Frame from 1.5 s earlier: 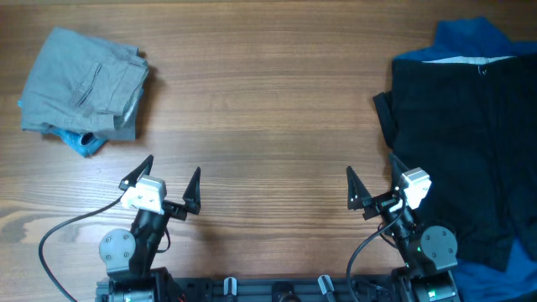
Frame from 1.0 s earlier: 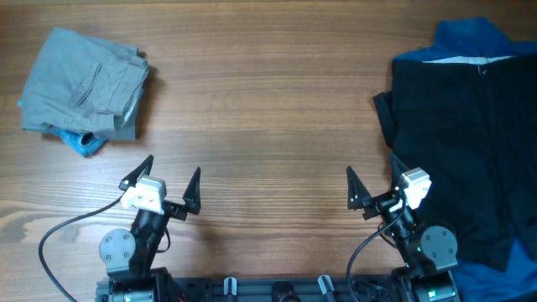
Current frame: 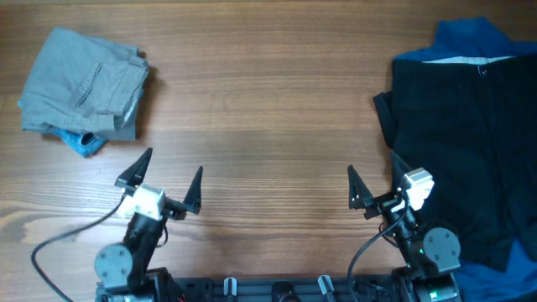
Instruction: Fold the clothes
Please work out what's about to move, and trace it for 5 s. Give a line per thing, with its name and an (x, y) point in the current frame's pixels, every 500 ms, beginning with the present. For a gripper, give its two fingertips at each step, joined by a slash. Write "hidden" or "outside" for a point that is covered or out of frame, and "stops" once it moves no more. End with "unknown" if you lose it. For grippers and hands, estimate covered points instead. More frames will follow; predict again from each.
black shorts: (472, 158) (472, 158) (472, 158) (472, 158) (472, 158) (472, 158) (419, 151) (360, 155) (303, 158) (254, 145) (236, 139)
robot's left gripper: (151, 148)/(198, 166) (128, 111)/(176, 116) (142, 99)/(182, 91) (145, 104)/(183, 96) (145, 107)/(184, 98) (147, 114)/(186, 104) (143, 105)/(180, 98) (78, 91)/(127, 84) (265, 98)/(266, 99) (199, 92)/(199, 92) (149, 78)/(168, 71)
robot's right gripper: (351, 167)/(391, 152) (352, 124)/(398, 121) (403, 76)/(433, 88) (398, 99)/(408, 102) (397, 67)/(421, 73) (395, 86)/(405, 88) (426, 38)/(426, 38) (218, 182)/(228, 162) (389, 73)/(422, 86) (378, 87)/(412, 99) (332, 121)/(354, 128)

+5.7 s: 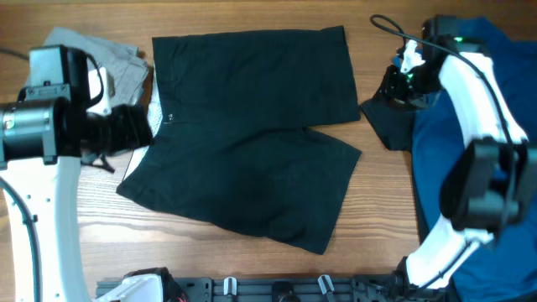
black shorts: (247, 134) (247, 134) (247, 134) (247, 134) (247, 134) (247, 134) (247, 134) (247, 134) (261, 127) (275, 119) (275, 119)
robot's left gripper: (108, 143)/(150, 130) (99, 213)/(117, 192) (99, 206)/(119, 182) (110, 191)/(129, 168) (185, 132)/(206, 132) (184, 123)/(207, 124) (152, 150)/(179, 144) (150, 148)/(179, 141) (149, 148)/(179, 141) (156, 199)/(174, 186) (171, 196)/(171, 195)
robot's right gripper: (374, 100)/(385, 104) (323, 184)/(341, 186) (299, 205)/(304, 206) (307, 174)/(323, 177) (337, 99)/(340, 102) (339, 51)/(342, 53) (327, 121)/(334, 123) (326, 138)/(328, 137) (346, 108)/(348, 108) (355, 129)/(375, 134) (348, 184)/(369, 195)

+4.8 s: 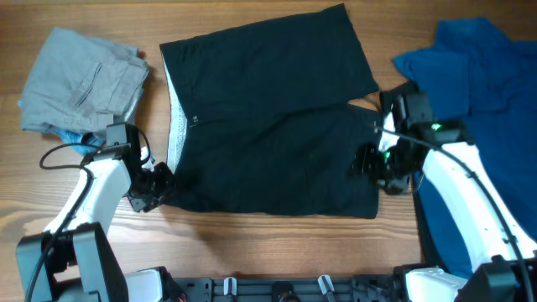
black shorts: (275, 119) (275, 119) (275, 119) (274, 112) (263, 107) stops
robot's left gripper: (163, 201)/(179, 190) (172, 186)/(172, 186) (172, 185)/(172, 185) (138, 175)/(138, 174) (139, 136)/(139, 135) (132, 142)/(166, 122) (138, 122)/(166, 108) (153, 121)/(178, 110) (160, 115)/(174, 109) (160, 116)/(180, 107) (162, 116)/(182, 107)
robot's right gripper: (349, 173)/(370, 181) (357, 205)/(372, 215) (365, 211)/(366, 212) (391, 149)/(392, 150) (347, 44)/(348, 45) (336, 78)/(362, 81) (319, 44)/(340, 40) (310, 44)/(323, 41) (327, 38)/(327, 38) (313, 34)/(328, 32) (323, 38)/(323, 38)

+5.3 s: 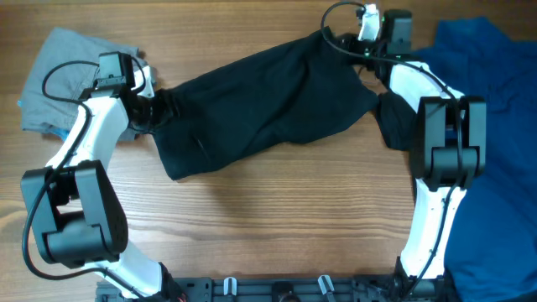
black shorts: (262, 105) (262, 105) (261, 116) (270, 139) (277, 151) (279, 151) (281, 151) (284, 150) (285, 148) (285, 148) (290, 148)
robot's left gripper: (165, 120)/(185, 110) (157, 161)/(182, 143) (170, 158)/(174, 155) (137, 182)/(161, 163) (141, 159)/(161, 145) (141, 158)/(162, 144) (153, 144)/(171, 137) (173, 137)/(173, 137) (161, 131)/(190, 122) (182, 150)/(198, 146) (183, 145)/(205, 140)
robot's right gripper: (332, 44)/(335, 44) (349, 96)/(380, 106) (346, 91)/(353, 98) (361, 127)/(397, 145) (346, 98)/(363, 98) (348, 101)/(348, 101) (360, 90)/(360, 90) (368, 92)/(368, 92) (369, 92)/(380, 94) (366, 195)/(368, 196) (388, 180)/(391, 182)

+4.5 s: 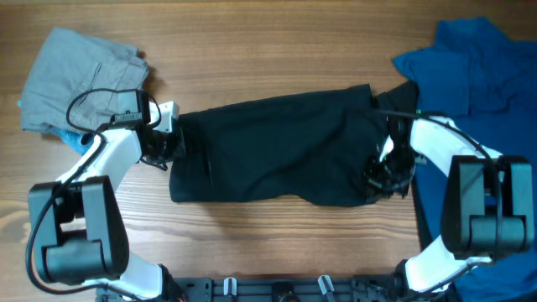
black shorts: (285, 148) (290, 148) (294, 154) (269, 152) (248, 151) (248, 153) (248, 155) (268, 157) (282, 158) (272, 157) (230, 154)
robot's left gripper: (182, 150)/(198, 146) (183, 145)/(205, 140) (195, 162)/(196, 162) (190, 104)/(192, 103) (157, 117)/(172, 115) (134, 134)/(175, 123) (132, 154)/(170, 139) (132, 154)/(170, 139) (157, 158)/(188, 144) (203, 156)/(207, 155) (191, 108)/(192, 108)
robot's right gripper: (366, 195)/(368, 196) (388, 180)/(391, 182) (396, 158)/(403, 162) (388, 138)/(397, 143) (332, 179)/(333, 179) (382, 179)/(383, 179) (337, 159)/(356, 162) (370, 173)/(370, 174) (358, 147)/(370, 150) (335, 157)/(347, 159) (336, 156)/(347, 159)

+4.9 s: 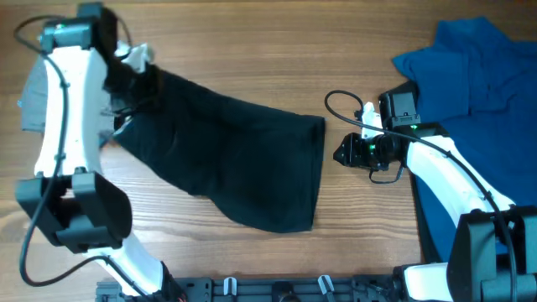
black shorts: (227, 153) (243, 162) (259, 171) (272, 178) (271, 178) (271, 179) (272, 173) (277, 158) (282, 143) (286, 136) (288, 137)
robot's left gripper: (167, 110)/(167, 110) (283, 148)/(288, 148) (225, 123)/(233, 122) (266, 197)/(274, 197) (206, 139)/(211, 136) (221, 166)/(225, 165) (238, 185)/(247, 182) (240, 183)/(240, 183) (225, 151)/(226, 151) (244, 181)/(272, 163) (276, 159)/(289, 147)
robot's right gripper: (336, 157)/(347, 159) (336, 156)/(349, 159) (323, 147)/(328, 147) (315, 143)/(318, 143) (295, 240)/(296, 241) (307, 175)/(310, 175) (309, 144)/(311, 145) (326, 125)/(328, 125) (315, 146)/(320, 146) (321, 159)/(322, 159) (322, 160)/(323, 160)

